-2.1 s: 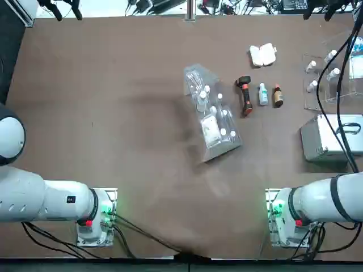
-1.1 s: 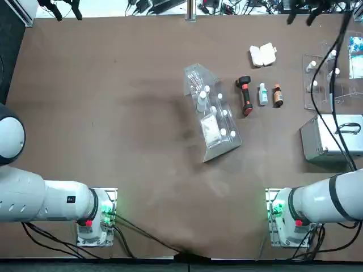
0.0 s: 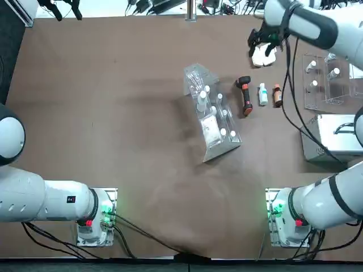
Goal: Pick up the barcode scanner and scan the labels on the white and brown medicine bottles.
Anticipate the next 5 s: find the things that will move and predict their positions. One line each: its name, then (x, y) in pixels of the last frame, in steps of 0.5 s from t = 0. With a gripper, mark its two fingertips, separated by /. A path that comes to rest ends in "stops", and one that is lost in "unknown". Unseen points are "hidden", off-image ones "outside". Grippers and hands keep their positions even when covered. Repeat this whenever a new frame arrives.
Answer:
black and red barcode scanner: (244, 95) (244, 95) (244, 95) (244, 95) (244, 95) (244, 95) (245, 95) (245, 96) (245, 93) (252, 86) (261, 86)
right gripper: (250, 56)/(267, 55) (245, 69)/(261, 68) (242, 78)/(258, 77) (240, 87)/(256, 86) (239, 90)/(254, 90) (238, 94)/(252, 93) (239, 96)/(251, 95) (241, 97)/(249, 96) (241, 95)/(249, 94) (247, 87)/(256, 87) (255, 89)/(265, 88)

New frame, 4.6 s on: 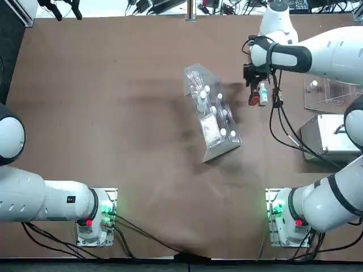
black and red barcode scanner: (254, 84) (263, 87) (272, 89) (275, 93) (276, 95) (277, 98) (277, 100) (278, 96) (286, 90) (291, 91) (294, 94)
right gripper: (248, 86)/(258, 86) (257, 89)/(266, 89) (265, 92)/(275, 91) (268, 97)/(279, 96) (269, 99)/(280, 98) (269, 102)/(280, 101) (270, 104)/(281, 103) (271, 100)/(282, 99) (278, 94)/(289, 93) (283, 95)/(294, 94) (285, 99)/(297, 98)

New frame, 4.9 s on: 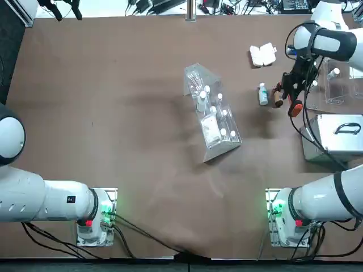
black and red barcode scanner: (294, 94) (293, 96) (293, 99) (286, 92) (279, 84) (271, 75) (263, 76) (255, 80) (246, 83) (245, 87) (245, 89)
right gripper: (285, 99)/(297, 97) (285, 101)/(296, 100) (285, 103)/(296, 102) (279, 96)/(289, 95) (271, 87)/(282, 86) (264, 78)/(274, 77) (256, 79)/(266, 78) (249, 82)/(258, 81) (241, 85)/(250, 84) (240, 89)/(249, 88) (239, 89)/(249, 88)

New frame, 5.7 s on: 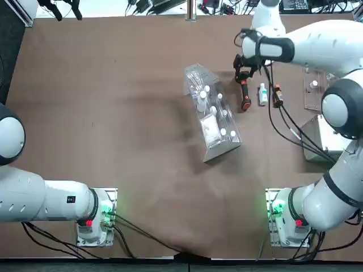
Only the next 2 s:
right gripper: (237, 78)/(251, 76) (253, 47)/(269, 47) (270, 20)/(288, 20) (290, 8)/(311, 9) (298, 6)/(320, 7)

